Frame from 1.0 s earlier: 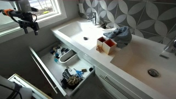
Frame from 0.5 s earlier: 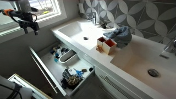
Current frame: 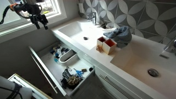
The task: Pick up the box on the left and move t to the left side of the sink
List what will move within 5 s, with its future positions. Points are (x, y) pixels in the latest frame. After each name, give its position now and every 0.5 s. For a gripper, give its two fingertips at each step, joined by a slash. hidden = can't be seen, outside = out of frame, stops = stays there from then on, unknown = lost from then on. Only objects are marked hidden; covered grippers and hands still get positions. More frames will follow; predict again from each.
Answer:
small white and orange box: (101, 43) (101, 43) (101, 43) (101, 43) (101, 43) (101, 43) (101, 43) (101, 43) (101, 43) (101, 43) (97, 40)
gripper: (47, 30)/(40, 29) (58, 24)/(52, 22) (58, 24)/(53, 22) (76, 21)/(70, 17) (89, 22)/(84, 17) (91, 24)/(85, 19) (97, 37)/(90, 33) (99, 40)/(92, 36) (102, 39)/(95, 36) (102, 40)/(97, 38) (100, 39)/(99, 39)

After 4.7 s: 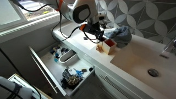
small white and orange box: (101, 43) (93, 38) (82, 33) (69, 31) (67, 30) (63, 26) (62, 23) (62, 22) (61, 23) (60, 23) (60, 24)
gripper: (101, 39)/(98, 38) (99, 38)/(98, 38) (78, 29)/(78, 29) (66, 30)/(66, 30) (65, 29)/(65, 29) (60, 25)/(59, 25) (59, 22)/(58, 22) (58, 22)/(58, 22) (57, 24)/(57, 24) (57, 22)/(57, 23) (58, 22)/(56, 23)

